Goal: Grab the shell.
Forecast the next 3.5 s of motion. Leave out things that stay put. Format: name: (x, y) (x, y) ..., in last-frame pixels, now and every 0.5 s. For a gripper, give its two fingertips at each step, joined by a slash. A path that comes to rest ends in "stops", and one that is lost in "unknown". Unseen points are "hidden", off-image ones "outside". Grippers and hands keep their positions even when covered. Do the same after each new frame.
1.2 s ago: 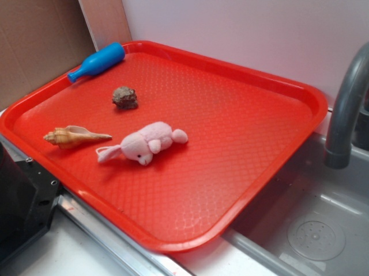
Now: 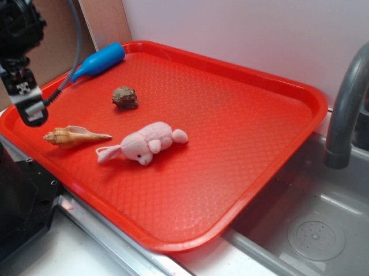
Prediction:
tan spiral seashell: (75, 137) (75, 137) (75, 137) (75, 137) (66, 119) (58, 82) (63, 35) (73, 16)
robot's right gripper: (21, 87)/(38, 109) (29, 95)/(44, 117) (39, 117)/(50, 141) (64, 132)/(72, 157) (69, 132)/(75, 153) (52, 84)/(64, 100) (56, 29)/(80, 34) (60, 19)/(92, 27)

